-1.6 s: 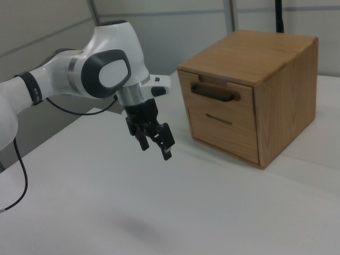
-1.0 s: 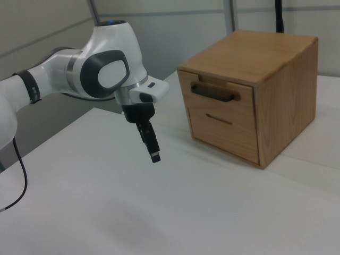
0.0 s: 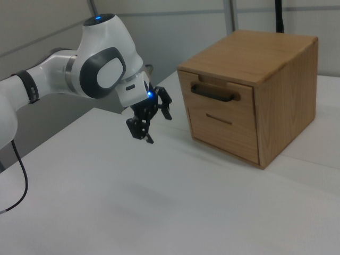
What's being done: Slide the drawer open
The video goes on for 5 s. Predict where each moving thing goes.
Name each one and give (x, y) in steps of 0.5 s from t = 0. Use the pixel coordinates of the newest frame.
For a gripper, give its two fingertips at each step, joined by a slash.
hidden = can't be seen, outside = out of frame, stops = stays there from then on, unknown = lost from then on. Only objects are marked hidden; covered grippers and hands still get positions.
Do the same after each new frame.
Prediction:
wooden drawer with black handle: (235, 89) (235, 89) (235, 89) (235, 89) (233, 90) (230, 93) (226, 95) (219, 100) (212, 106) (204, 111) (196, 117)
gripper: (152, 143)/(169, 121) (180, 127)/(192, 103) (200, 116)/(208, 91) (213, 102)/(217, 87) (213, 99)/(214, 94) (211, 99)/(212, 95) (203, 105)/(204, 100) (192, 111)/(193, 106) (183, 118)/(184, 113) (171, 125)/(173, 121) (158, 131)/(161, 127)

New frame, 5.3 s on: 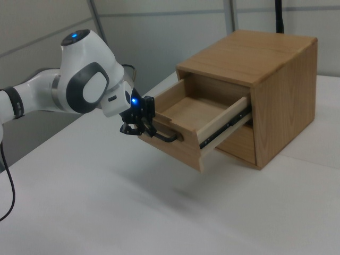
gripper: (152, 136)/(155, 132) (147, 134)/(149, 132) (136, 145)/(147, 131) (126, 155)/(130, 137) (133, 153)/(124, 140) (139, 154)/(124, 143) (141, 154)/(123, 142) (141, 153)/(123, 142) (142, 155)/(124, 144) (145, 155)/(127, 143) (145, 154)/(127, 143)

